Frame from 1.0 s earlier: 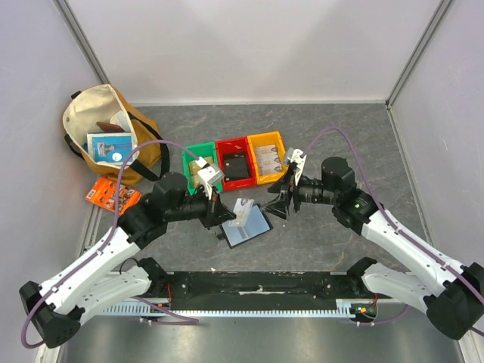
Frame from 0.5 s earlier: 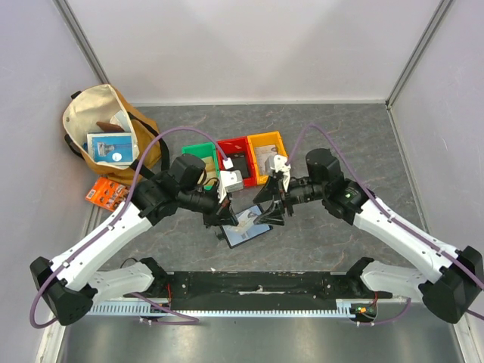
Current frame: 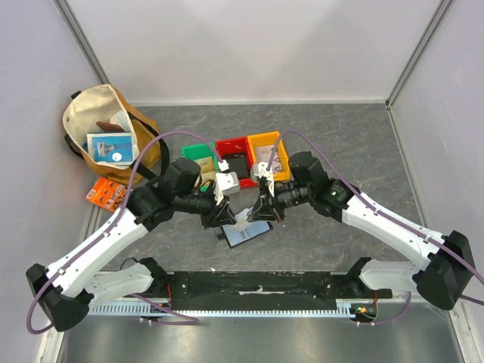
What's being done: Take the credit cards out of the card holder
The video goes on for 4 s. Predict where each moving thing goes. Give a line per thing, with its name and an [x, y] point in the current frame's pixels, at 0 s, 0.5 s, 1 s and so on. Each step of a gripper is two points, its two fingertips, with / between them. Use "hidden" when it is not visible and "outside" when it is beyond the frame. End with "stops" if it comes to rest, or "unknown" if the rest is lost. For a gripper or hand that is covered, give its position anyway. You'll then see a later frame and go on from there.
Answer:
white credit card: [243, 219] [264, 166] [266, 158] stops
robot's left gripper: [235, 217]/[236, 221] [171, 165]/[194, 171] [152, 166]/[176, 166] [153, 165]/[176, 166] [157, 166]/[179, 166] [179, 182]/[198, 183] [206, 229]/[222, 230] [178, 210]/[198, 207] [126, 202]/[145, 194]
robot's right gripper: [248, 219]/[248, 219] [269, 171]/[269, 171] [272, 159]/[272, 159] [266, 164]/[274, 164] [276, 157]/[295, 154] [255, 200]/[275, 187] [248, 226]/[267, 211] [306, 187]/[330, 187] [364, 168]/[393, 177]

